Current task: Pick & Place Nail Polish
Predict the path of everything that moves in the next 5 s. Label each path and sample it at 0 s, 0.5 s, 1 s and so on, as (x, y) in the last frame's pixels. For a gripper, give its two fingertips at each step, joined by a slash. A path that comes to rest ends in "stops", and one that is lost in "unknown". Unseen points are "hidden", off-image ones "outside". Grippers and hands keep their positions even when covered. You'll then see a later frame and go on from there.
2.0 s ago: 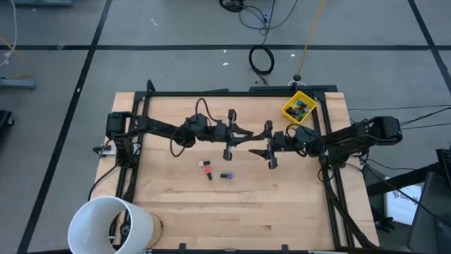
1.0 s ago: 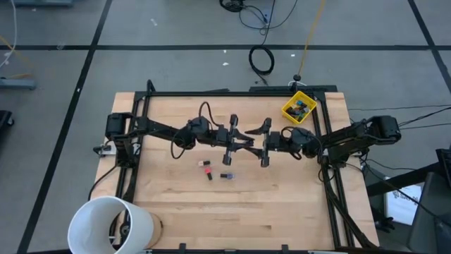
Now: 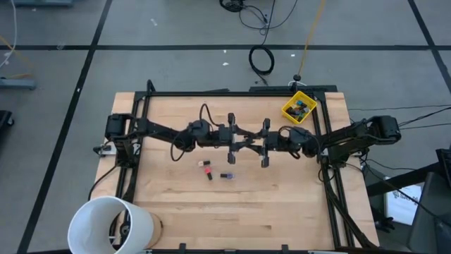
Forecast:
robot's left gripper: (255, 134)/(255, 141) (245, 113)/(251, 122) (230, 113)/(236, 121) (224, 120)/(230, 126) (224, 119)/(230, 125) (224, 119)/(230, 125) (224, 119)/(229, 125) (227, 132)/(229, 140) (224, 163)/(223, 172) (224, 168)/(223, 178) (223, 171)/(222, 180)
robot's right gripper: (243, 144)/(243, 139) (247, 143)/(248, 139) (260, 128)/(262, 124) (279, 108)/(282, 106) (292, 106)/(296, 105) (297, 108)/(302, 106) (291, 108)/(296, 106) (261, 129)/(262, 124) (259, 134)/(260, 129) (259, 135)/(260, 130) (259, 138)/(259, 133)

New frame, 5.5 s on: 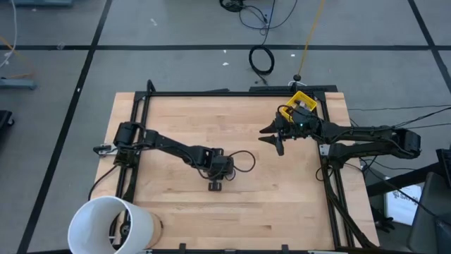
purple nail polish bottle: (227, 176) (229, 156) (232, 140) (235, 132) (235, 130) (237, 130) (240, 131) (240, 131) (240, 131) hidden hidden
robot's left gripper: (223, 172)/(222, 175) (224, 165)/(224, 166) (229, 138)/(229, 139) (231, 127)/(231, 129) (231, 127)/(230, 129) (233, 127)/(233, 129) (236, 128)/(236, 129) (236, 128)/(235, 129) (236, 128)/(236, 131) (242, 135)/(243, 142) (234, 122)/(238, 138)
robot's right gripper: (259, 138)/(259, 133) (259, 139)/(259, 133) (256, 140)/(256, 135) (244, 136)/(245, 131) (242, 134)/(243, 128) (240, 136)/(242, 127) (240, 135)/(241, 127) (240, 133)/(241, 129) (240, 133)/(241, 131) (240, 134)/(241, 131) (244, 131)/(245, 129)

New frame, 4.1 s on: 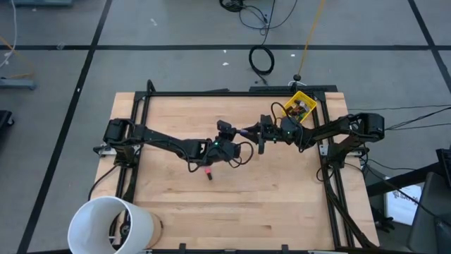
robot's left gripper: (236, 129)/(236, 131) (242, 133)/(244, 142) (233, 123)/(236, 138) (222, 115)/(227, 126) (216, 114)/(222, 123) (216, 114)/(222, 124) (216, 114)/(222, 123) (215, 119)/(220, 129) (213, 151)/(213, 163) (202, 155)/(203, 168) (202, 159)/(203, 171)
robot's right gripper: (240, 133)/(241, 131) (240, 134)/(241, 132) (246, 131)/(247, 129) (272, 118)/(274, 116) (297, 110)/(300, 109) (298, 110)/(304, 108) (296, 111)/(305, 108) (294, 111)/(305, 107) (289, 112)/(300, 107) (284, 114)/(294, 109) (284, 114)/(294, 109)

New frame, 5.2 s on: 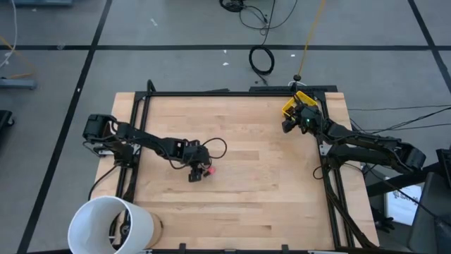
robot's left gripper: (202, 160)/(203, 171) (202, 162)/(202, 166) (205, 156)/(206, 160) (224, 136)/(224, 140) (232, 130)/(232, 134) (240, 134)/(240, 138) stops
robot's right gripper: (284, 114)/(294, 109) (284, 114)/(294, 109) (278, 117)/(285, 112) (261, 130)/(264, 124) (249, 137)/(250, 130) (239, 142)/(240, 135) (239, 140)/(240, 136) stops

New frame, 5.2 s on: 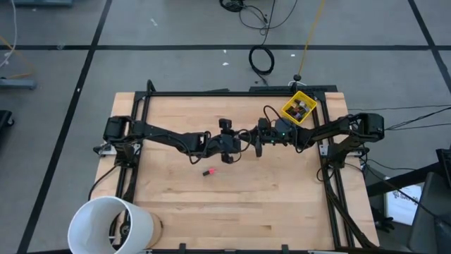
robot's left gripper: (240, 133)/(240, 138) (244, 133)/(247, 148) (224, 123)/(228, 136) (215, 119)/(221, 129) (215, 119)/(221, 129) (215, 119)/(221, 129) (215, 120)/(221, 130) (218, 143)/(220, 154) (202, 161)/(205, 172) stops
robot's right gripper: (239, 137)/(240, 135) (243, 134)/(243, 132) (265, 123)/(266, 122) (302, 109)/(304, 108) (307, 110)/(309, 109) (308, 109)/(310, 108) (299, 110)/(308, 107) (276, 118)/(282, 113) stops

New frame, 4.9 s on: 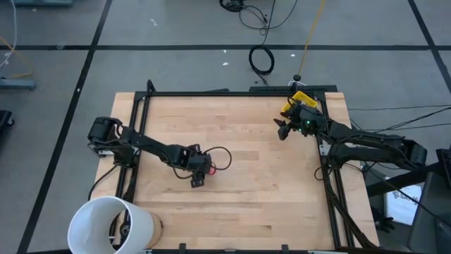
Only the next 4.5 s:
pink nail polish bottle: (209, 172) (209, 171) (211, 167) (216, 165) (230, 169) (230, 169) (230, 171) (230, 170) (230, 169) hidden
robot's left gripper: (202, 162)/(203, 174) (205, 167)/(205, 177) (208, 166)/(208, 168) (211, 163)/(211, 163) (220, 163)/(220, 164) (228, 158)/(228, 169) (232, 165)/(230, 175) (231, 162)/(230, 170) (230, 164)/(229, 170) (229, 153)/(228, 157)
robot's right gripper: (274, 119)/(280, 114) (274, 119)/(280, 114) (274, 119)/(280, 114) (274, 119)/(280, 114) (272, 122)/(277, 117) (259, 137)/(260, 130) stops

